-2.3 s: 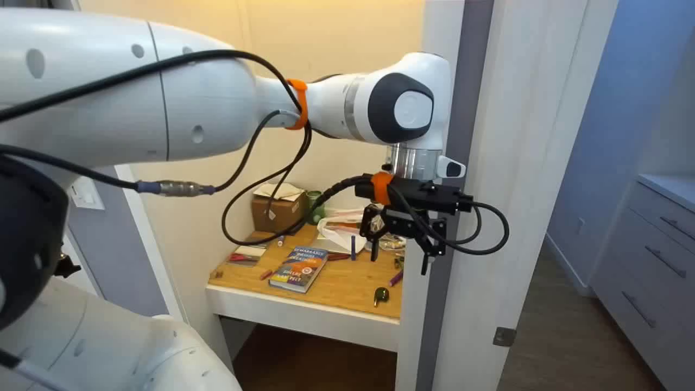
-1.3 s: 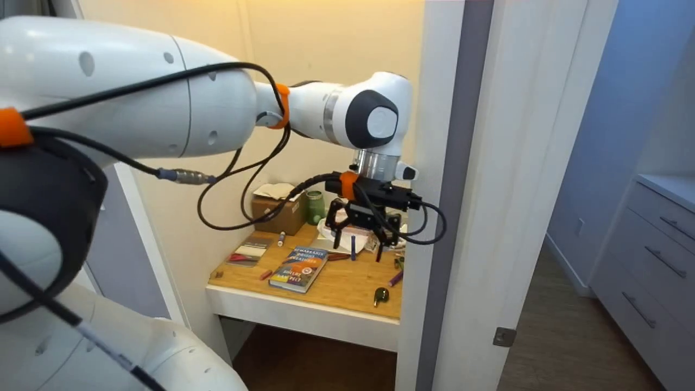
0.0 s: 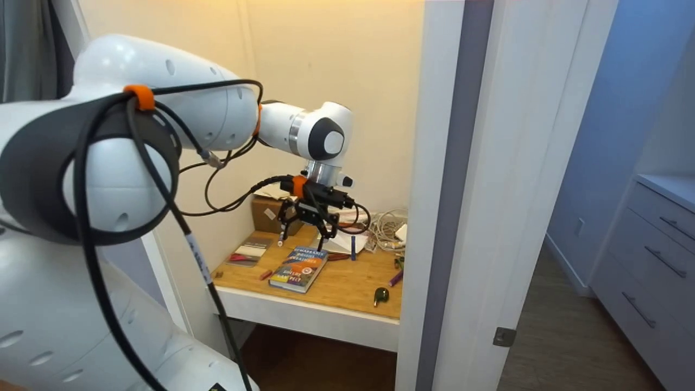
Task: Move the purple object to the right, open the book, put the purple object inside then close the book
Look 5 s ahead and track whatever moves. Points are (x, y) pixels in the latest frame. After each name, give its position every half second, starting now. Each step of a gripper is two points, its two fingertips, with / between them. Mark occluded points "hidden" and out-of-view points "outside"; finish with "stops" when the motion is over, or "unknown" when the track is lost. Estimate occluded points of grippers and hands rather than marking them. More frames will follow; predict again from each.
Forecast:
gripper: (320, 250)/(288, 240) (283, 241)/(254, 236) (278, 243)/(251, 241) (265, 245)/(238, 244) (257, 251)/(231, 250) (254, 257)/(228, 256) (252, 263)/(228, 262) (259, 270)/(236, 270) (266, 270)/(244, 269) (268, 272)/(246, 270) (269, 273)/(252, 270)

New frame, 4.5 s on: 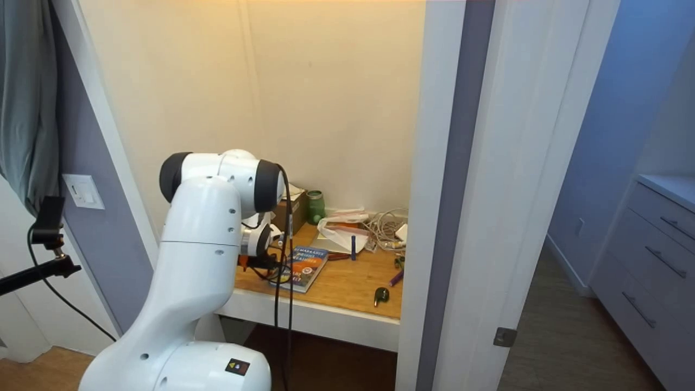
small purple cylinder: (266, 275) (266, 275) (266, 275) (266, 275) (266, 275) (267, 271) hidden hidden hidden (328, 266) (333, 280)
gripper: (268, 272)/(246, 270) (269, 273)/(252, 270) (266, 273)/(259, 271) (271, 275)/(253, 271) (268, 275)/(256, 273) (265, 270)/(260, 269) (271, 249)/(266, 248) (292, 245)/(287, 245) (300, 248)/(295, 248) (333, 263)/(327, 263) (334, 279)/(329, 279)

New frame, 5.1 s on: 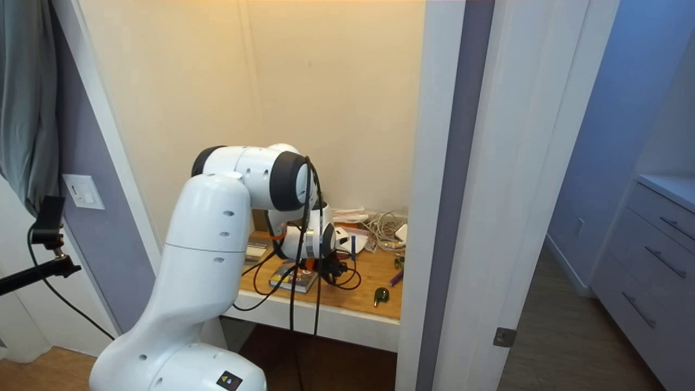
blue and orange book: (300, 269) (300, 269) (300, 269) (300, 269) (300, 269) (298, 268) (296, 266) (294, 264) (289, 261) stops
gripper: (334, 280)/(329, 280) (338, 277)/(324, 274) (333, 272)/(313, 264) (320, 276)/(302, 264) (314, 281)/(296, 268) (310, 276)/(293, 262) (306, 268)/(289, 254) (291, 254)/(273, 241) (271, 244)/(252, 231) (263, 244)/(245, 231) (259, 251)/(243, 237)

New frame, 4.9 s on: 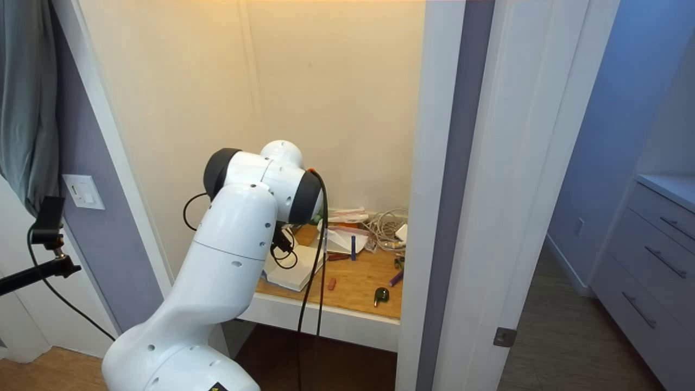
gripper: (260, 251)/(243, 237) (265, 245)/(249, 231) (274, 234)/(257, 221) (264, 239)/(248, 226) (260, 251)/(244, 238) (259, 259)/(243, 247) (265, 252)/(248, 241) (287, 242)/(268, 235) (326, 247)/(305, 245) (347, 260)/(325, 260) (343, 275)/(320, 274)

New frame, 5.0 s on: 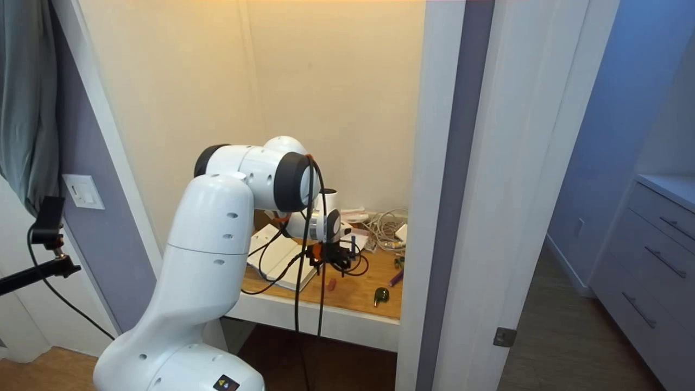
small purple cylinder: (331, 285) (331, 285) (331, 285) (321, 273) (309, 260) (296, 267) stops
gripper: (343, 275)/(320, 274) (342, 279)/(320, 277) (340, 284)/(324, 282) (334, 282)/(329, 281) (316, 260)/(311, 260) (296, 264)/(290, 264) (305, 254)/(289, 253) (283, 230)/(261, 230) (278, 230)/(256, 230) (254, 232)/(232, 233) (253, 237)/(231, 241)

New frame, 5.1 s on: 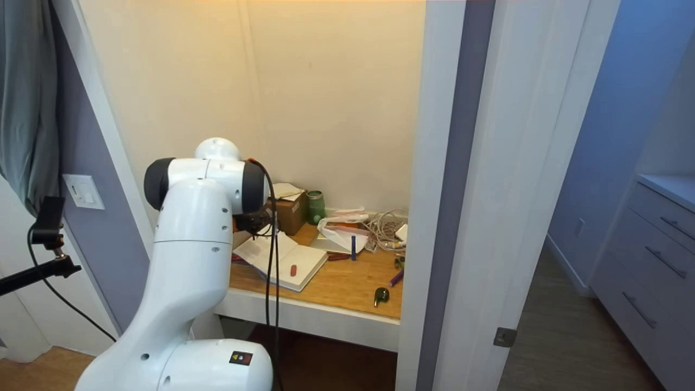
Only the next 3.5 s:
blue and orange book: (281, 260) (281, 260) (282, 259) (284, 258) (289, 258) (295, 264) stops
gripper: (253, 238)/(231, 243) (255, 240)/(234, 246) (260, 241)/(240, 249) (270, 238)/(250, 246) (290, 228)/(271, 237) (304, 241)/(284, 249) (308, 232)/(288, 240) (299, 223)/(279, 229)

